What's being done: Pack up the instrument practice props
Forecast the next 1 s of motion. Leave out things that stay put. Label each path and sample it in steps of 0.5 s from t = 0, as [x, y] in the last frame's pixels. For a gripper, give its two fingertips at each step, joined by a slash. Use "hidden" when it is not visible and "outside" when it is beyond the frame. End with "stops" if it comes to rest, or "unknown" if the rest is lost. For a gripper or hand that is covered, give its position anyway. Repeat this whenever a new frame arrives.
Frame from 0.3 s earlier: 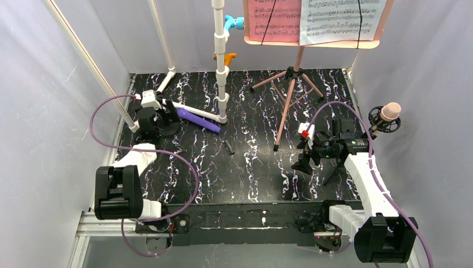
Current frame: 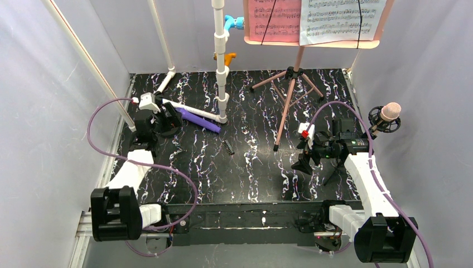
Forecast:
robot's left gripper: [161, 117]/[180, 114] [164, 128]/[182, 124] [175, 142]/[191, 139]

